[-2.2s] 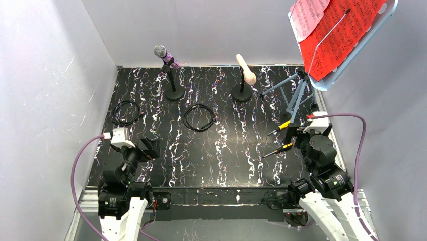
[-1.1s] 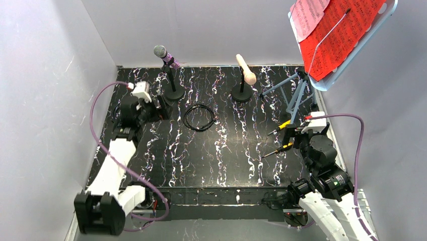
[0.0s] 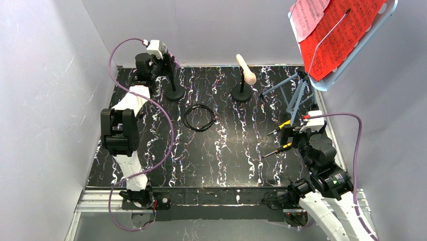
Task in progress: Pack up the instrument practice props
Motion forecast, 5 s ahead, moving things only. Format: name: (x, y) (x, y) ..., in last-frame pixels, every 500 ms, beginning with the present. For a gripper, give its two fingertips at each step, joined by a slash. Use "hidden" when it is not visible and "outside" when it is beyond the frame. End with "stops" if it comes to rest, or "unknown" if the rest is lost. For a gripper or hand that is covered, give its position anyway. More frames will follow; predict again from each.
purple glitter microphone: (167, 57) (167, 65) (165, 83) (166, 102) (172, 106) (171, 108) (171, 114) (170, 117) (169, 118) (173, 115) (185, 107)
black round-base microphone stand: (173, 84) (172, 93) (170, 114) (170, 134) (176, 137) (179, 138) (178, 140) (178, 141) (177, 141) (180, 139) (190, 132)
robot's left gripper: (165, 63)/(174, 64) (166, 73)/(171, 74) (162, 95)/(167, 96) (166, 112)/(172, 114) (171, 115)/(177, 115) (170, 116)/(176, 116) (168, 123)/(182, 123) (161, 129)/(177, 130) (159, 131)/(174, 134) (150, 129)/(167, 133) (150, 128)/(167, 132)
robot's right gripper: (282, 126)/(305, 124) (271, 129)/(292, 124) (254, 128)/(271, 120) (241, 126)/(255, 116) (221, 138)/(233, 124) (207, 137)/(219, 123) (194, 151)/(205, 136) (180, 151)/(193, 137) (176, 148)/(190, 136) (180, 144)/(194, 132) (192, 135)/(206, 124)

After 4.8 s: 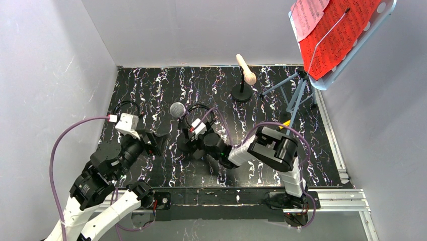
purple glitter microphone: (179, 111) (194, 102) (193, 103) (193, 103) (193, 103) (193, 103) (199, 97) (202, 105) stops
black round-base microphone stand: (185, 135) (196, 129) (196, 128) (196, 128) (196, 128) (196, 128) (201, 128) (206, 129) stops
robot's left gripper: (150, 128)/(167, 133) (151, 127)/(169, 132) (157, 123)/(177, 129) (159, 124)/(179, 129) (156, 124)/(176, 129) (156, 122)/(176, 129) (167, 113)/(187, 123) (177, 102)/(195, 116) (185, 98)/(201, 113) (192, 95)/(207, 112) (197, 91)/(210, 108)
robot's right gripper: (187, 138)/(200, 127) (201, 132)/(216, 122) (202, 132)/(218, 121) (195, 124)/(210, 114) (188, 119)/(203, 110) (190, 117)/(202, 110) (199, 112)/(209, 105) (197, 117)/(206, 109) (202, 119)/(212, 110) (200, 118)/(209, 110) (200, 118)/(207, 111)

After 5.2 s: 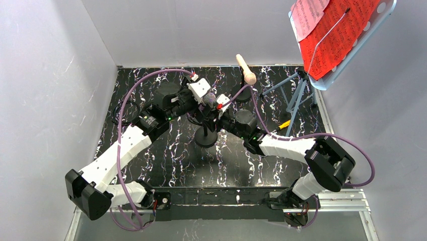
purple glitter microphone: (202, 105) (202, 105) (202, 104) (182, 90) (165, 95) (159, 115) (151, 131) (148, 131) (147, 122) stops
robot's left gripper: (200, 89)/(212, 106) (206, 93)/(212, 101) (204, 92)/(211, 100) (181, 76)/(190, 82) (164, 79)/(174, 83) (159, 102)/(168, 105) (148, 116)/(157, 117) (145, 111)/(154, 112) (148, 112)/(155, 113) (143, 108)/(153, 109) (143, 105)/(156, 105)
robot's right gripper: (201, 118)/(206, 112) (201, 118)/(206, 112) (201, 118)/(206, 112) (201, 119)/(206, 113) (201, 120)/(207, 113) (198, 124)/(210, 110) (213, 113)/(228, 97) (219, 115)/(234, 99) stops

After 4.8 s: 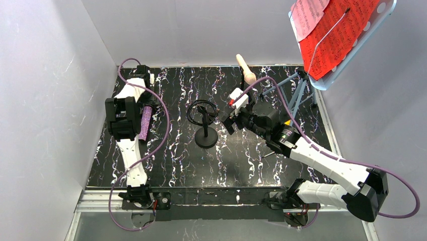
black round-base microphone stand: (206, 129) (206, 129) (206, 129) (206, 129) (206, 129) (206, 127) (196, 114) (149, 111) (104, 124) stops
robot's left gripper: (143, 107)/(154, 108) (141, 93)/(158, 93) (168, 109)/(183, 117) (190, 117)/(200, 128) (201, 115)/(210, 124) (211, 116)/(213, 118) (196, 99)/(199, 101) (140, 93)/(144, 92) (100, 119)/(104, 117) (94, 121)/(97, 119) (95, 116)/(99, 114)

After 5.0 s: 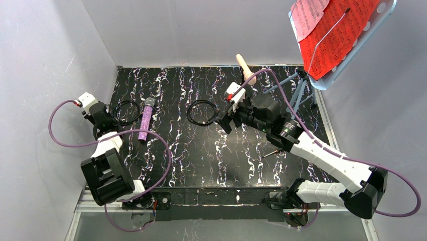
beige microphone: (246, 70) (246, 70) (246, 70) (246, 70) (246, 70) (246, 70) (246, 71) (242, 76) (228, 92) (212, 116) (203, 122)
black round-base microphone stand: (242, 87) (242, 87) (242, 87) (242, 87) (242, 87) (242, 87) (241, 87) (237, 92) (225, 108) (209, 131) (200, 137)
robot's left gripper: (95, 117)/(99, 114) (90, 119)/(99, 112) (91, 121)/(107, 112) (109, 114)/(132, 109) (137, 122)/(158, 124) (155, 129)/(174, 135) (157, 128)/(175, 135) (158, 128)/(176, 136) (159, 129)/(177, 136) (165, 129)/(181, 139) (174, 134)/(188, 144)
robot's right gripper: (214, 119)/(228, 101) (214, 119)/(228, 101) (216, 116)/(231, 100) (211, 101)/(229, 88) (225, 74)/(245, 66) (239, 70)/(257, 64) (240, 72)/(251, 69) (238, 74)/(247, 72) (224, 92)/(233, 86) (207, 119)/(214, 112) (198, 126)/(205, 118)

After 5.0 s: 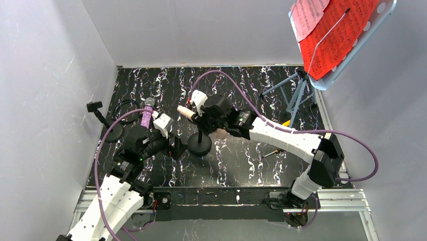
robot's left gripper: (175, 134)/(188, 144) (180, 131)/(193, 139) (188, 130)/(200, 138) (191, 130)/(203, 138) (194, 127)/(205, 133) (196, 127)/(206, 132) (199, 127)/(203, 129) stops
robot's right gripper: (198, 126)/(205, 118) (193, 129)/(203, 116) (200, 129)/(211, 115) (204, 133)/(213, 121) (204, 134)/(210, 125) (204, 134)/(210, 125) (205, 135)/(211, 126) (207, 141)/(214, 131) (208, 140)/(214, 131) (209, 142)/(215, 132) (212, 143)/(218, 134)

